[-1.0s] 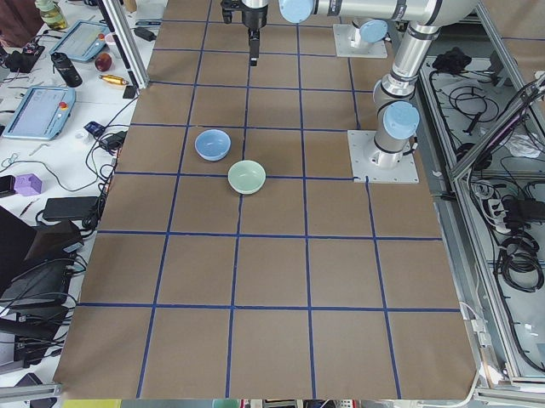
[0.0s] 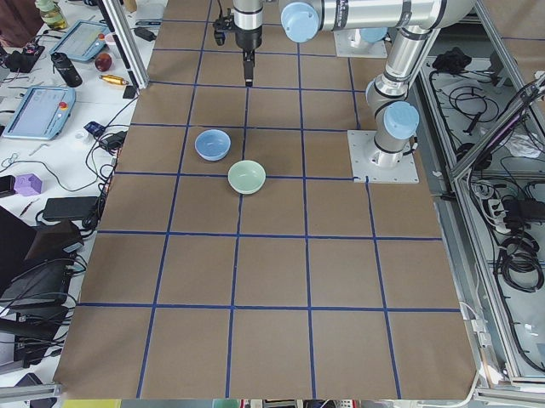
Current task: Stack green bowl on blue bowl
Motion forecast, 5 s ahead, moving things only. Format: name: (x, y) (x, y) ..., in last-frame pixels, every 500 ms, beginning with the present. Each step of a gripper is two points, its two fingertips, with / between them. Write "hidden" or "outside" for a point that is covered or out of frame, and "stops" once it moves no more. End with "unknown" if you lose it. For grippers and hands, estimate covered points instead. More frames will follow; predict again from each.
green bowl: (247, 177) (247, 177) (247, 177) (247, 177) (246, 176) (241, 171) (236, 166) (230, 160) (216, 145) (210, 136) (211, 136)
black robot gripper: (249, 87)/(249, 81) (246, 125)/(246, 118) (242, 163)/(243, 155) (241, 195)/(242, 185) (242, 204)/(243, 193) (237, 197)/(237, 188) (232, 189)/(232, 183) (225, 180)/(225, 177) (211, 164)/(211, 162) (206, 155)/(207, 153) (207, 154)/(208, 150)

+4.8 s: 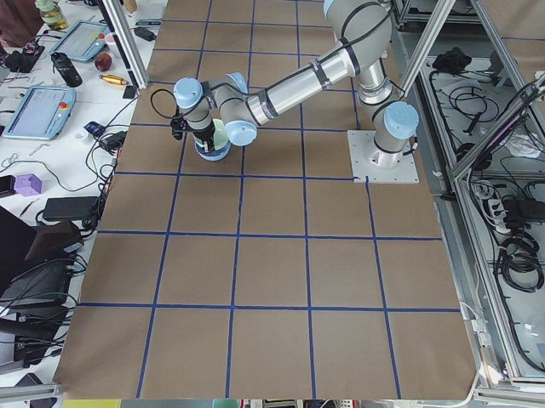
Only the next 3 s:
black robot gripper: (207, 153)/(208, 150) (207, 155)/(209, 150) (208, 157)/(209, 150) (209, 159)/(210, 150) (222, 125)/(223, 118) (235, 91)/(236, 85) (245, 66)/(245, 61)

